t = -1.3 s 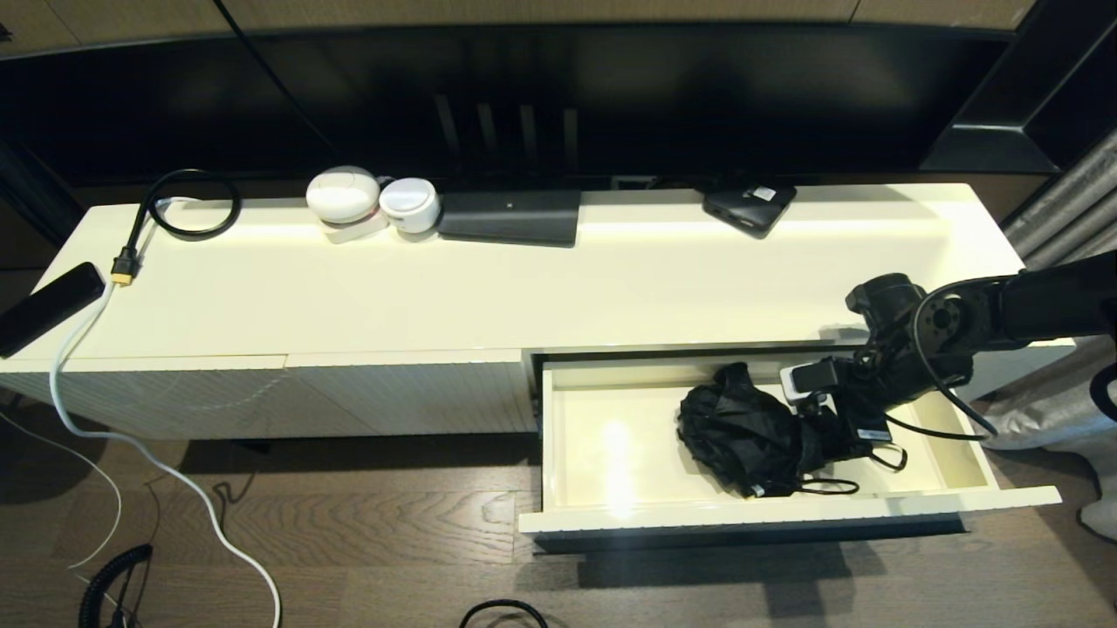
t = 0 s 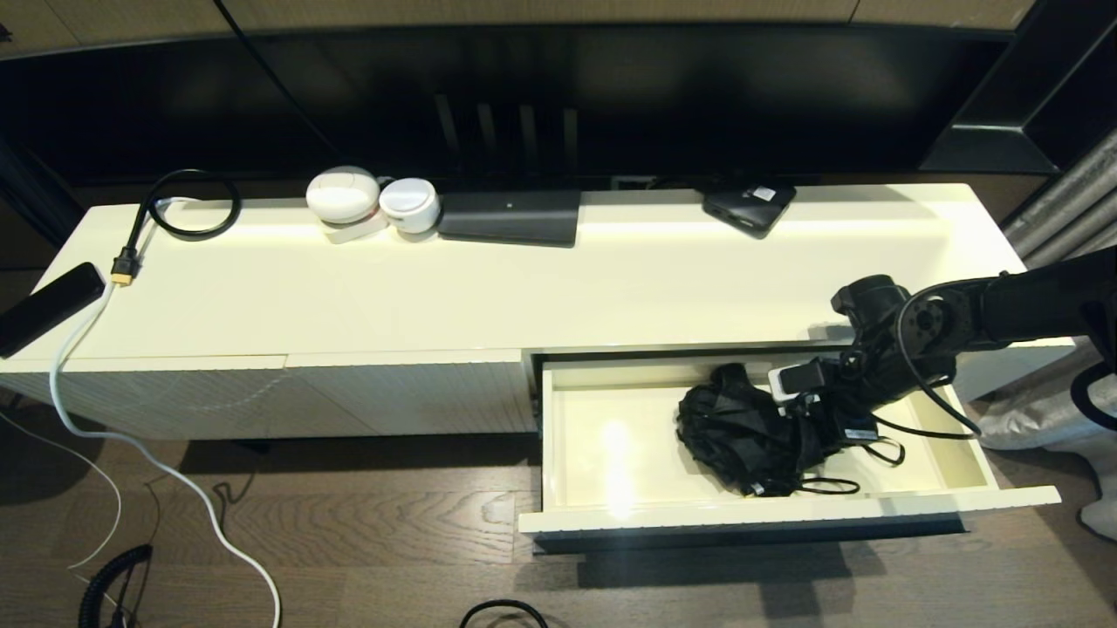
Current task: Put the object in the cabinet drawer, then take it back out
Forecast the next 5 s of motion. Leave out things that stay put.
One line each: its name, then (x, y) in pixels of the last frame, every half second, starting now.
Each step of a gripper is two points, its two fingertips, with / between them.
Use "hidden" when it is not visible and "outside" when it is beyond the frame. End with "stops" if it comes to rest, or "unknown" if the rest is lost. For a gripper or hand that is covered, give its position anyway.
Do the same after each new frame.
black folding umbrella: (763, 434) (761, 433) (759, 432) (763, 427) (780, 415) (802, 403) (824, 376) (835, 327) (823, 284) (801, 271) (796, 276)
robot's right gripper: (802, 450)/(790, 400) (799, 441)/(792, 412) (796, 444)/(789, 416) (804, 434)/(797, 405) (826, 411)/(819, 382) (859, 394)/(851, 363) (895, 370)/(888, 335) (922, 332)/(920, 294) (888, 277)/(893, 245) (843, 274)/(849, 248) (842, 291)/(846, 266)

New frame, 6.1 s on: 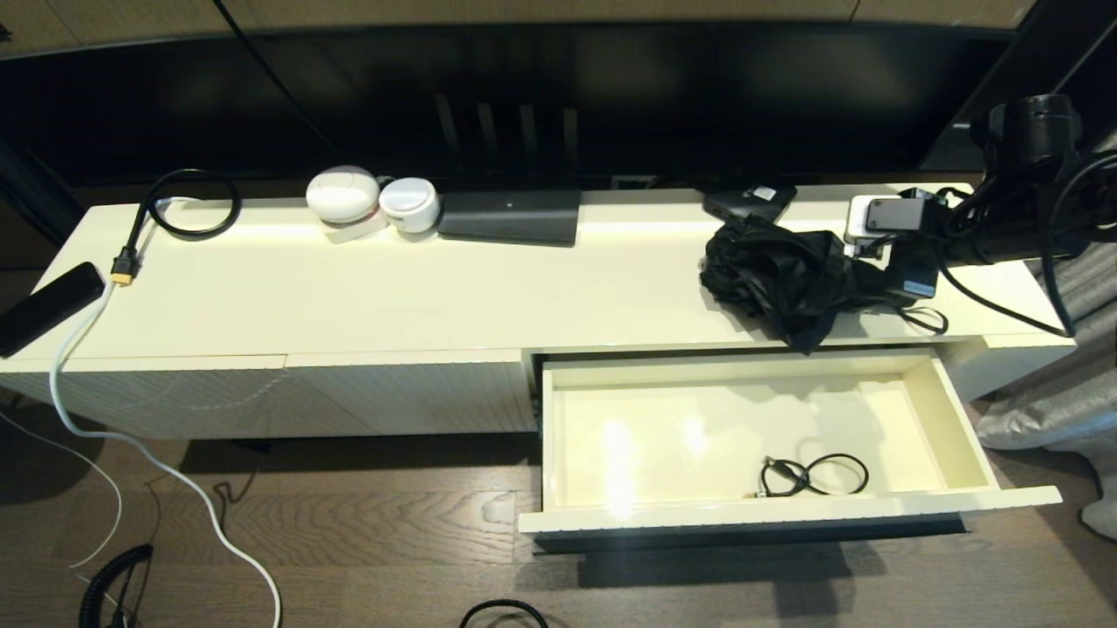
robot's right gripper: (841, 290)/(856, 223) (891, 320)/(906, 229) (930, 384)/(928, 276) (946, 447)/(925, 335) (983, 511)/(929, 396) (921, 488)/(883, 393) (905, 485)/(871, 395) (897, 477)/(868, 391) (883, 456)/(861, 378) (872, 445)/(852, 371) (867, 448)/(845, 377)

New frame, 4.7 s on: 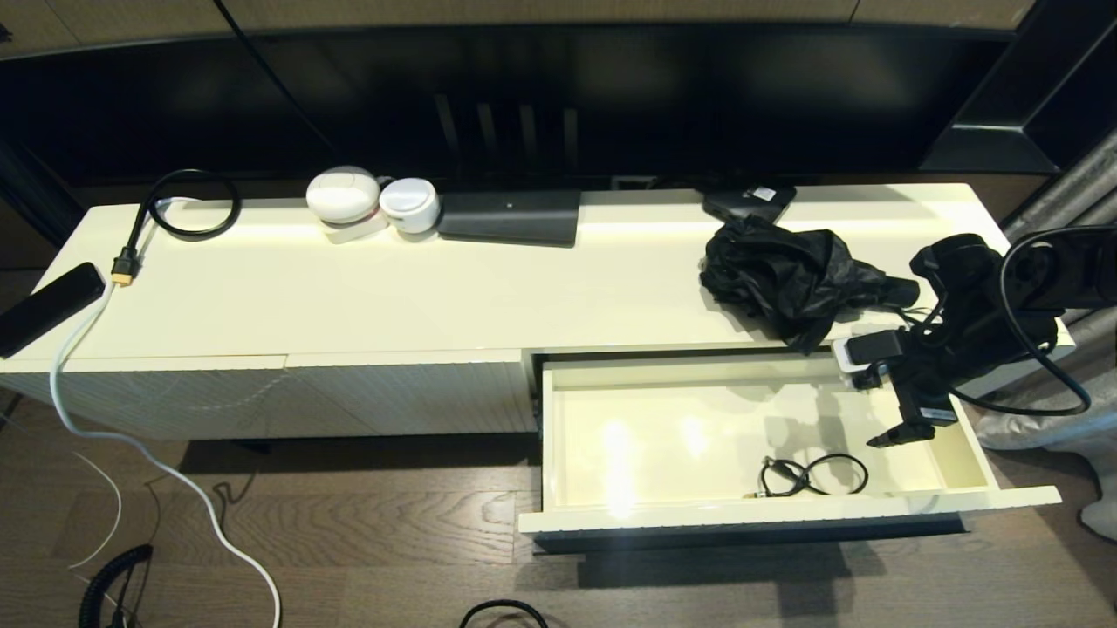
robot's right gripper: (870, 444)/(850, 372) (864, 451)/(842, 380) (858, 455)/(836, 386) (844, 444)/(823, 376) (832, 435)/(815, 369) (829, 427)/(812, 363) (823, 420)/(809, 358) (830, 416)/(815, 353) (843, 415)/(825, 350) (859, 402)/(840, 333) (871, 406)/(850, 334)

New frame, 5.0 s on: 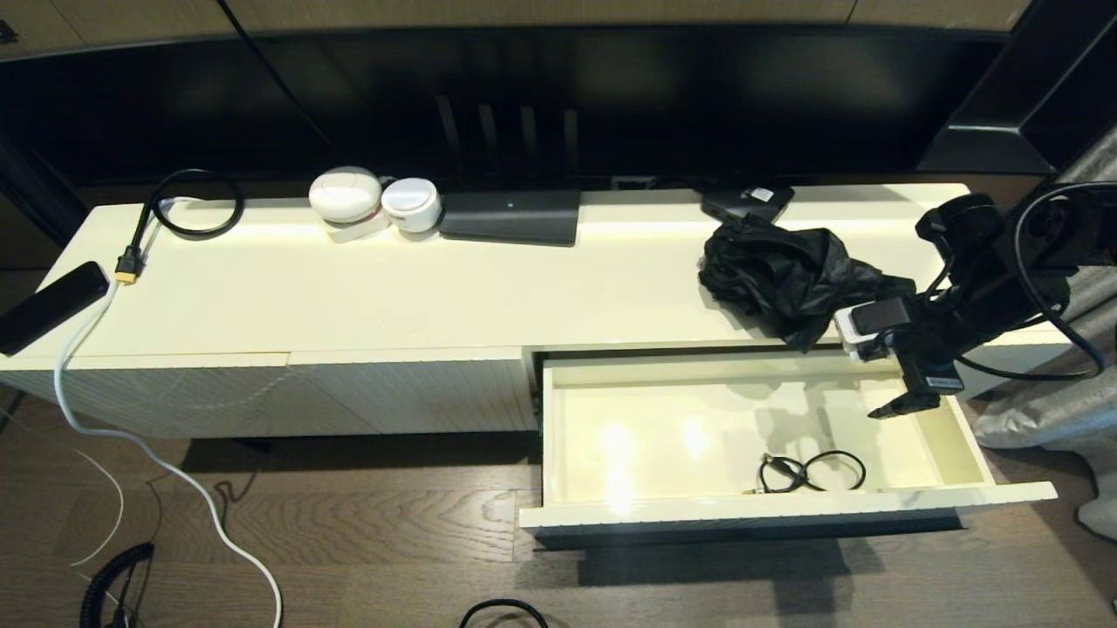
robot's right gripper: (871, 406)/(850, 334) (866, 405)/(850, 337) (852, 403)/(843, 338) (861, 401)/(851, 334) (897, 458)/(874, 384) (917, 467)/(891, 386) (914, 483)/(887, 400) (897, 478)/(876, 401) (895, 485)/(873, 408) stops

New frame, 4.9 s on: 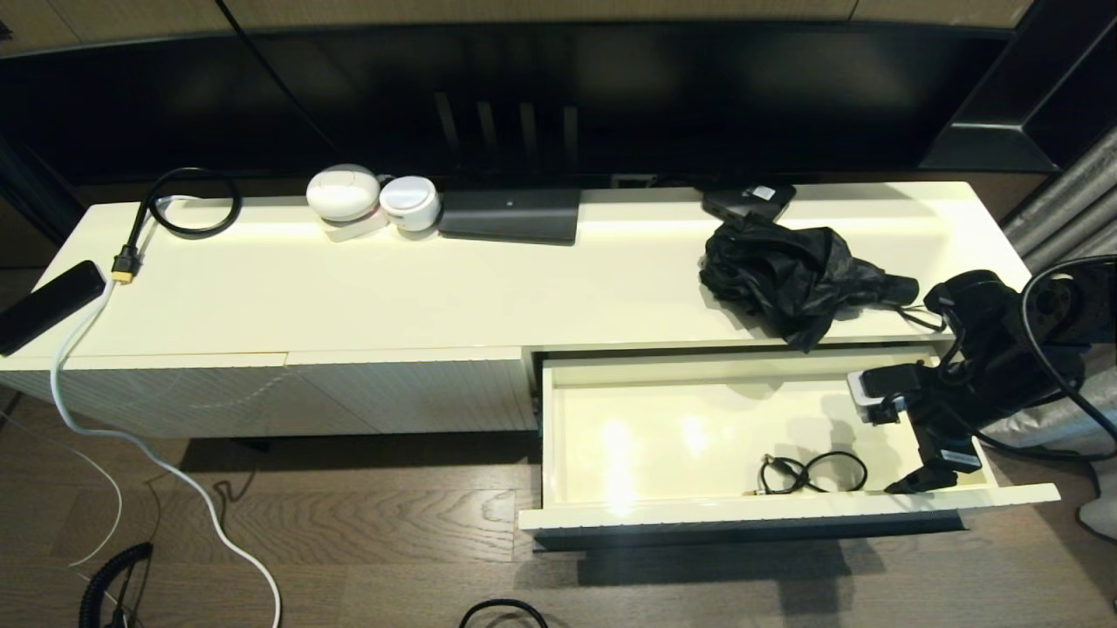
robot's right gripper: (890, 488)/(869, 412) (885, 472)/(866, 397) (880, 469)/(862, 395) (875, 467)/(858, 395) (871, 467)/(853, 396) (869, 472)/(851, 401) (866, 473)/(849, 403) (861, 473)/(844, 404) stops

